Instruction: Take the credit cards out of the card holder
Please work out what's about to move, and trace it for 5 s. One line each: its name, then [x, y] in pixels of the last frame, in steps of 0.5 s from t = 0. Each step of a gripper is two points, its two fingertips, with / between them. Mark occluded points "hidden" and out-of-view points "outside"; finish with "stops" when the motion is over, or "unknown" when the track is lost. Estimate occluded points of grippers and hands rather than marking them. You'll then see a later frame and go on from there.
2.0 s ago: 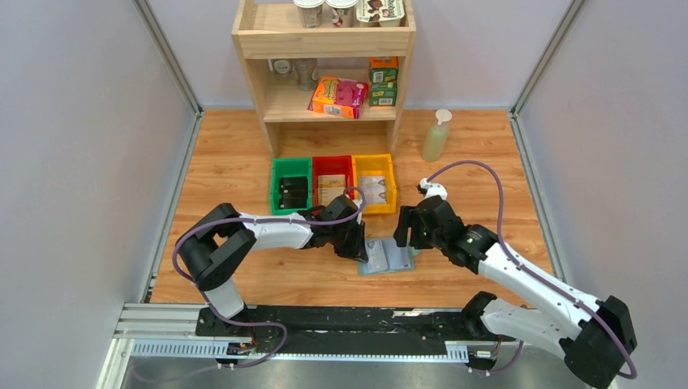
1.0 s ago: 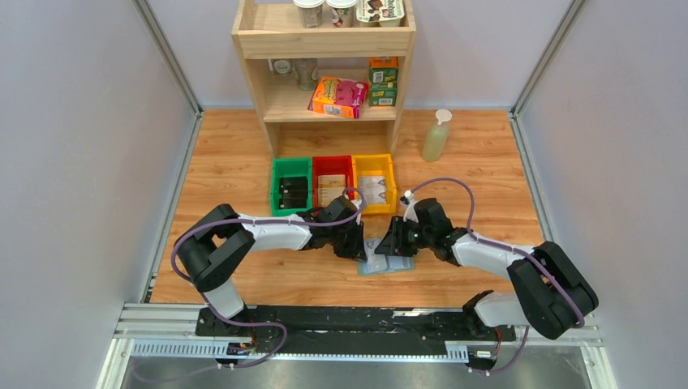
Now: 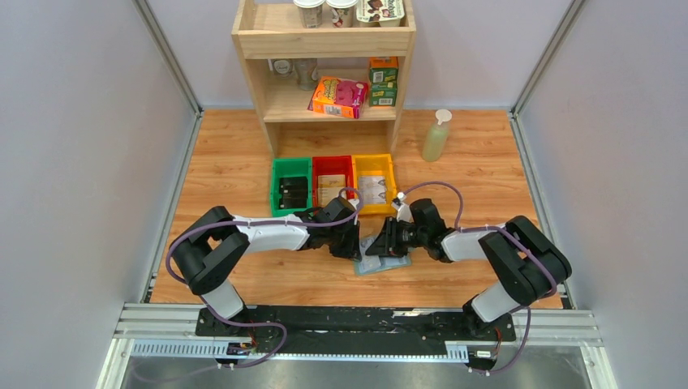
white credit card: [370, 254] [367, 255] [368, 254] [373, 253] [383, 250] [394, 243] [402, 225] [407, 216] [408, 216] [406, 220] [389, 223]
robot's left gripper: [360, 259]/[360, 259] [355, 257]/[355, 257] [354, 256]/[354, 256] [354, 256]/[354, 256] [354, 256]/[354, 256] [345, 254]/[350, 255] [350, 235]/[368, 236] [377, 228]/[389, 226] [398, 222]/[402, 220] [402, 219]/[402, 219] [384, 225]/[384, 225]
robot's right gripper: [365, 251]/[369, 253] [363, 250]/[367, 252] [373, 249]/[374, 250] [379, 248]/[379, 248] [392, 246]/[392, 246] [403, 243]/[403, 243] [410, 227]/[410, 227] [417, 218]/[417, 218] [416, 220]/[416, 220] [415, 219]/[416, 225] [420, 217]/[436, 226]

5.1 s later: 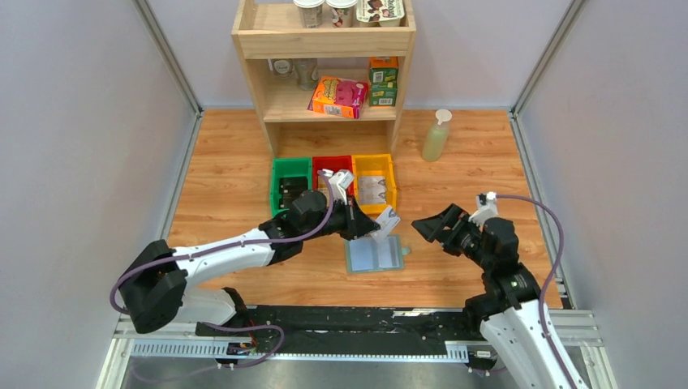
white credit card: [385, 224] [366, 231] [367, 239] [373, 243] [376, 240] [376, 229] [373, 207] [373, 189] stops
robot's left gripper: [379, 225]/[379, 225] [359, 233]/[359, 233] [358, 242]/[358, 242] [365, 245]/[365, 245] [371, 240]/[371, 240] [363, 227]/[366, 234] [263, 187]/[288, 192] [225, 207]/[252, 205] [215, 207]/[242, 204] [220, 207]/[246, 205] [243, 208]/[266, 210]
robot's right gripper: [413, 223]/[432, 232] [403, 229]/[422, 232] [398, 232]/[412, 223] [387, 238]/[395, 222] [381, 243]/[383, 233] [381, 237]/[381, 237] [379, 207]/[379, 207] [376, 188]/[376, 188] [371, 192]/[371, 192] [369, 186]/[383, 190] [371, 203]/[395, 204]

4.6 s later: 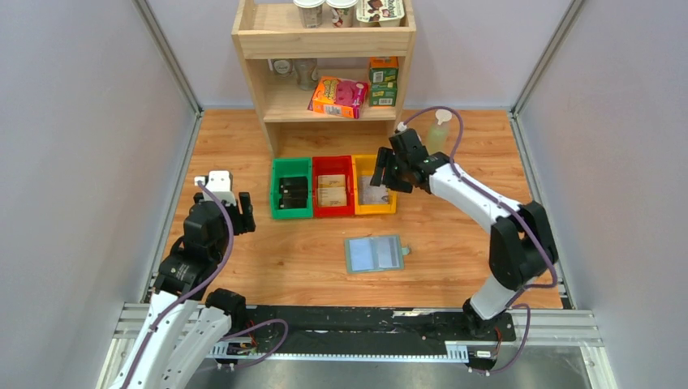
robot's left gripper: [225, 206]/[250, 205] [253, 210]/[275, 213] [309, 232]/[325, 235] [337, 245]/[352, 248] [345, 253]/[356, 254] [347, 253]/[357, 254] [348, 253]/[358, 254] [337, 256]/[346, 255] [340, 245]/[352, 243] [349, 250]/[362, 249] [352, 252]/[362, 252]
robot's right gripper: [373, 183]/[391, 187] [372, 223]/[395, 222] [376, 247]/[400, 247] [377, 252]/[399, 252] [378, 250]/[394, 251] [376, 249]/[395, 250] [370, 251]/[387, 252] [346, 251]/[362, 250] [359, 239]/[381, 238] [382, 249]/[405, 248] [382, 252]/[399, 251]

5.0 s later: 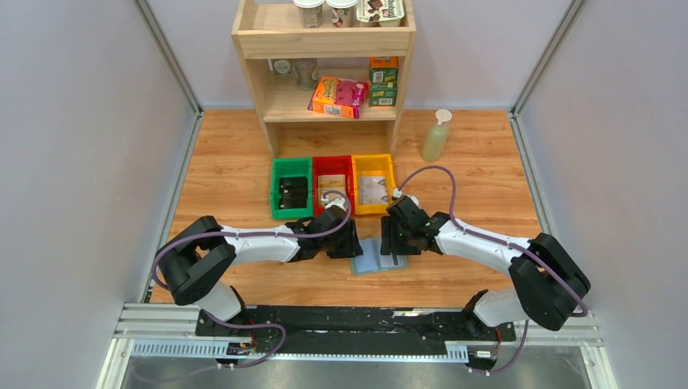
white credit card: [390, 254] [387, 254] [382, 254] [373, 255] stops
robot's right gripper: [382, 252]/[399, 251] [376, 249]/[393, 249] [368, 250]/[385, 249] [357, 256]/[375, 254] [383, 239]/[405, 240] [377, 243]/[387, 244] [369, 247]/[376, 249] [367, 248]/[372, 249] [361, 249]/[364, 250] [362, 249]/[364, 250] [368, 247]/[369, 248]

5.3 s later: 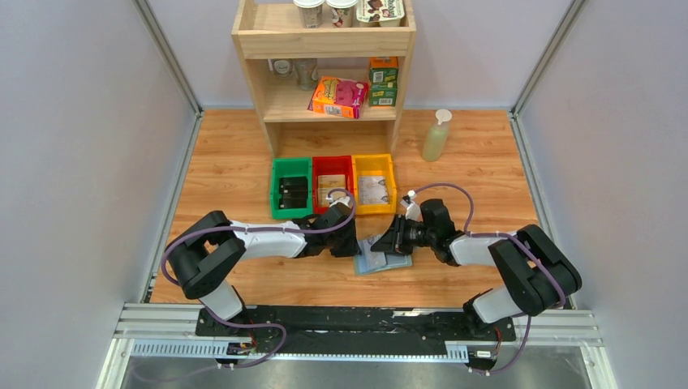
white credit card: [374, 253] [377, 253] [379, 253] [382, 253] [385, 253] [394, 247] [401, 225] [397, 220] [391, 222] [385, 229] [375, 245]
robot's left gripper: [360, 253]/[360, 253] [360, 253]/[360, 253] [360, 253]/[360, 253] [361, 252]/[361, 252] [373, 246]/[373, 246] [371, 252]/[371, 252] [358, 233]/[371, 233] [371, 224]/[380, 224] [383, 224]/[385, 224] [373, 229]/[373, 229] [363, 242]/[363, 242]
robot's right gripper: [371, 246]/[373, 247] [373, 247]/[375, 248] [381, 246]/[382, 246] [387, 245]/[387, 245] [387, 246]/[388, 246] [400, 239]/[400, 239] [410, 220]/[410, 220] [405, 218]/[405, 218] [400, 219]/[400, 219] [401, 217]/[407, 221] [390, 236]/[400, 224]

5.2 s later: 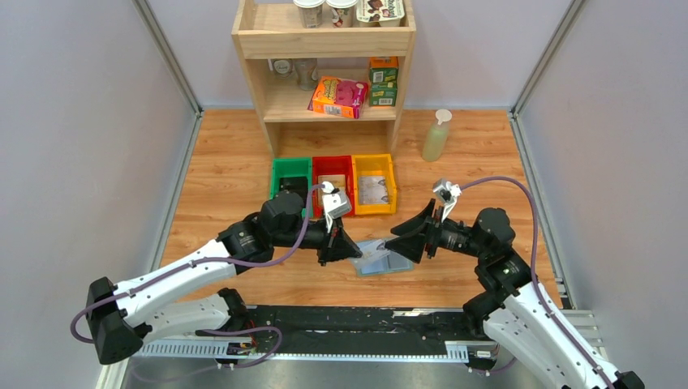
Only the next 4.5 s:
white credit card: [371, 253] [371, 241] [373, 211] [373, 189] stops
robot's left gripper: [362, 253]/[362, 253] [364, 251]/[364, 251] [285, 194]/[307, 204] [245, 198]/[271, 203] [249, 200]/[274, 205] [264, 204]/[288, 210] [313, 226]/[334, 232] [343, 246]/[364, 251] [354, 258]/[364, 260] [355, 258]/[364, 260]
robot's right gripper: [385, 243]/[391, 230] [380, 246]/[380, 246] [379, 200]/[379, 200] [372, 179]/[372, 179] [374, 182]/[389, 185] [377, 212]/[399, 212] [390, 244]/[409, 245] [391, 251]/[408, 252] [387, 249]/[399, 250] [372, 250]/[384, 250]

